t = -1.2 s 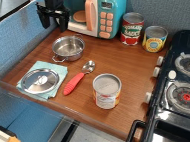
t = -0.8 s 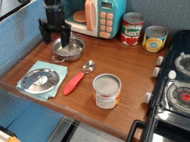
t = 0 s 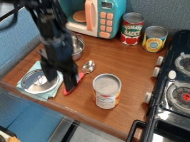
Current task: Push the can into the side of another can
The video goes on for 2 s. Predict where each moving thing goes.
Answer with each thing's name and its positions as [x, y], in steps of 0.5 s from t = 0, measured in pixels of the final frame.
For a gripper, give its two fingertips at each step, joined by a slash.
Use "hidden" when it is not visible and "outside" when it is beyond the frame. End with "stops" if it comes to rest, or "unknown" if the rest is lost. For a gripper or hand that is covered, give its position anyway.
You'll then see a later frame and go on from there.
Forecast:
orange and white can: [107, 91] [108, 90] [116, 82] [117, 59] [121, 47]
black robot gripper: [51, 81]/[69, 91] [76, 98]/[94, 112] [95, 88]/[114, 100] [101, 67]/[120, 73] [107, 55]/[126, 61]

